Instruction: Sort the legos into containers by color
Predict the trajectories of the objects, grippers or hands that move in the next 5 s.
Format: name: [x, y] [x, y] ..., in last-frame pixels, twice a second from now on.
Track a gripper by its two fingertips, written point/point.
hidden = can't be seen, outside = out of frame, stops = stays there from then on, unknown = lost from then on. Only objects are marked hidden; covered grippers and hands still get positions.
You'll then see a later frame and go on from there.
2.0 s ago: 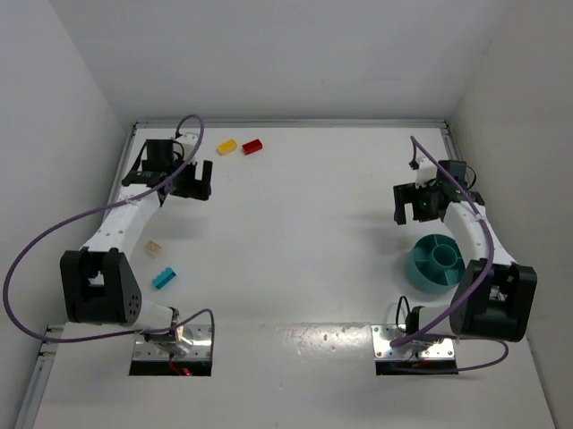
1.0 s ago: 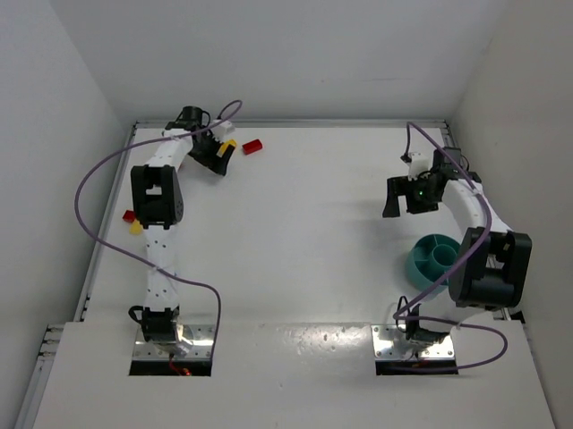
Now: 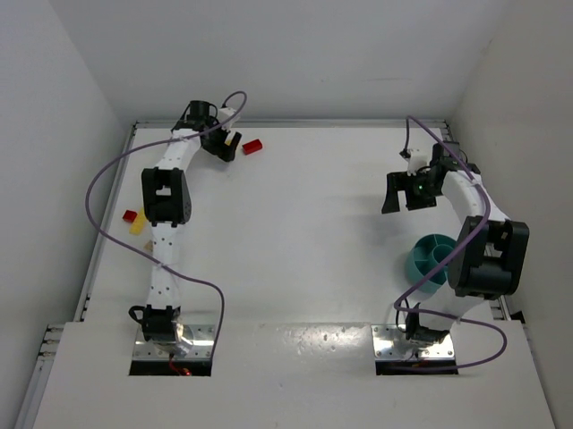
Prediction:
short yellow lego brick: [227, 147] hidden hidden [231, 177] [262, 192] [285, 199] [302, 203] [310, 207] [312, 210] [312, 214] [318, 219]
robot's left gripper: [216, 146]/[235, 158] [227, 146]/[242, 157] [228, 149]/[235, 154] [220, 182]/[227, 187] [261, 193]/[266, 202] [286, 202]/[291, 210] [299, 205]/[304, 213] [306, 209]/[310, 217] [307, 210]/[312, 218] [305, 213]/[310, 221] [300, 204]/[312, 226]
robot's right gripper: [383, 211]/[408, 208] [384, 210]/[408, 207] [384, 210]/[407, 207] [385, 201]/[404, 197] [358, 200]/[364, 201] [337, 212]/[341, 215] [326, 204]/[333, 210] [313, 205]/[320, 210] [311, 203]/[313, 205] [309, 208]/[311, 210] [317, 211]/[319, 211]

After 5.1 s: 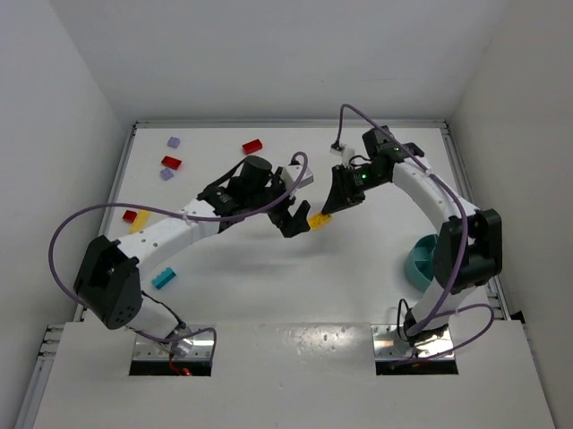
short yellow lego brick: [320, 220] [396, 206] [420, 230] [443, 254] [445, 257] [439, 259] stops
robot's left gripper: [295, 203]/[310, 227] [249, 175]/[272, 193] [221, 180]/[248, 191] [208, 184]/[236, 194] [202, 184]/[231, 192] [152, 171]/[184, 176] [124, 205]/[153, 204] [116, 228]/[139, 223] [126, 230]/[145, 226] [130, 230]/[148, 228] [131, 226]/[149, 225]
robot's right gripper: [324, 211]/[326, 211] [409, 198]/[413, 196] [449, 233]/[453, 231] [447, 245]/[451, 243] [443, 249]/[458, 240] [423, 218]/[456, 199] [404, 221]/[431, 205] [400, 223]/[425, 210] stops

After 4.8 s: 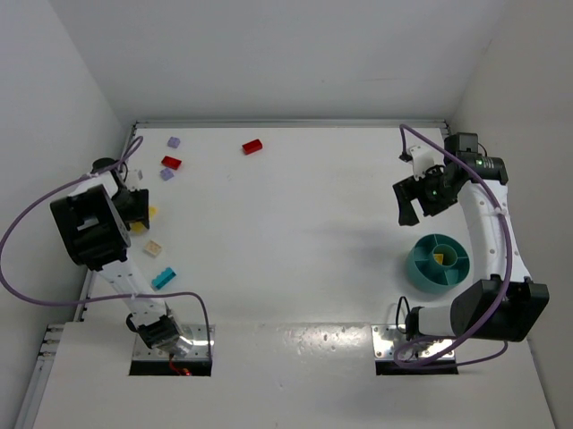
long yellow lego brick: [143, 219] [145, 215] [159, 212] [162, 209] [164, 209] hidden [315, 218] [335, 228] [343, 232] [364, 222] [424, 226]
robot's left gripper: [132, 229]/[150, 227] [137, 225]/[155, 224] [154, 220]/[169, 221] [158, 218]/[170, 218] [164, 217]/[174, 218] [232, 200]/[239, 206] [305, 229]/[308, 239] [325, 237]/[327, 248] [324, 234]/[327, 245] [310, 222]/[321, 252] [251, 186]/[274, 206]
robot's right gripper: [401, 221]/[426, 209] [401, 221]/[426, 209] [402, 222]/[426, 209] [402, 222]/[427, 209] [397, 226]/[420, 214] [372, 232]/[389, 228] [358, 212]/[368, 215] [349, 219]/[357, 222] [347, 228]/[350, 230] [360, 221]/[361, 221] [441, 225]/[444, 224]

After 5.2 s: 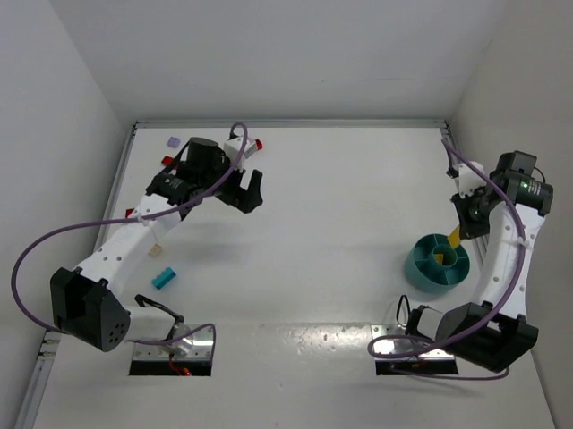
long yellow lego brick: [457, 234] [456, 250] [448, 253] [442, 256] stops
robot's left gripper: [238, 185]/[262, 201] [227, 187]/[252, 201] [226, 186]/[250, 199] [200, 178]/[227, 186] [136, 183]/[165, 183] [131, 201]/[159, 200] [135, 204]/[162, 204] [136, 225]/[164, 228] [148, 245]/[175, 244] [145, 251]/[172, 248] [148, 257]/[173, 253]
robot's right gripper: [464, 235]/[468, 233] [462, 251]/[466, 249] [457, 251]/[460, 250] [446, 234]/[470, 224] [422, 219]/[444, 211] [411, 222]/[431, 215] stops

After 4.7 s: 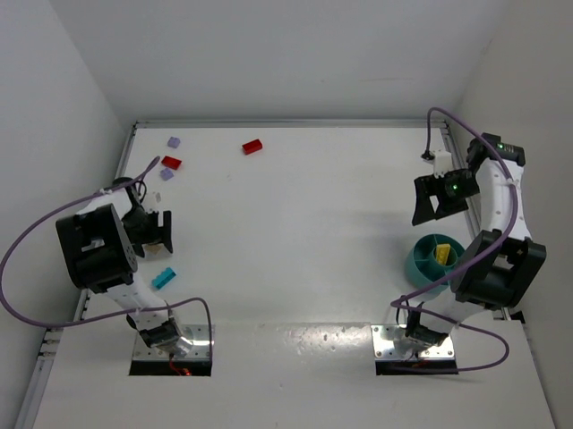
tan square lego brick: [153, 248] [155, 248] hidden hidden [276, 185] [286, 193] [298, 202] [301, 203] [303, 209] [355, 217] [424, 233]
robot's left gripper: [146, 256]/[172, 251] [149, 254]/[171, 251] [162, 246]/[171, 245] [205, 194]/[213, 197] [270, 184]/[277, 192] [287, 193]/[293, 201] [296, 200]/[301, 208] [299, 203]/[304, 211] [297, 207]/[303, 215] [286, 193]/[305, 214] [260, 183]/[281, 200]
robot's right gripper: [414, 223]/[434, 218] [412, 223]/[432, 217] [409, 222]/[428, 217] [365, 208]/[378, 202] [337, 204]/[346, 202] [313, 199]/[320, 202] [300, 197]/[307, 204] [296, 197]/[300, 203] [298, 207]/[300, 209] [334, 213]/[338, 213] [421, 230]/[428, 227]

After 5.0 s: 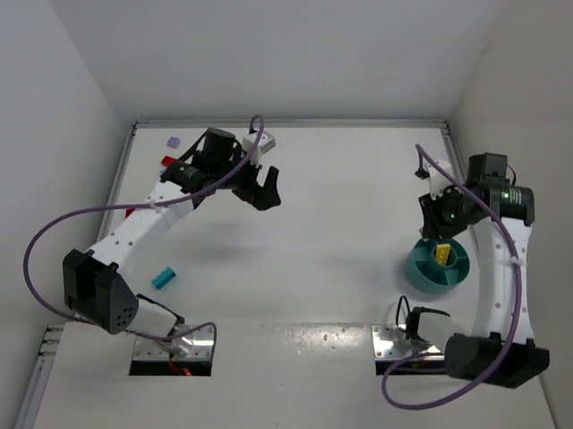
tan square lego brick: [425, 233] [455, 263] [457, 264] [465, 272] [466, 270] [464, 272] [457, 275] [452, 275] [451, 274] hidden hidden
robot's left gripper: [259, 185]/[280, 201] [246, 187]/[268, 201] [241, 170]/[264, 181] [240, 174]/[263, 185] [241, 174]/[264, 184] [242, 173]/[265, 183] [242, 173]/[265, 183] [231, 169]/[255, 178] [144, 198]/[176, 199] [118, 252]/[152, 250] [136, 259]/[160, 265]
robot's right gripper: [425, 233]/[432, 229] [451, 260]/[459, 257] [452, 259]/[461, 258] [463, 267]/[472, 267] [463, 265]/[472, 267] [462, 267]/[471, 270] [457, 262]/[472, 267] [456, 240]/[494, 247] [464, 193]/[499, 189] [429, 184]/[457, 177] [422, 192]/[451, 183]

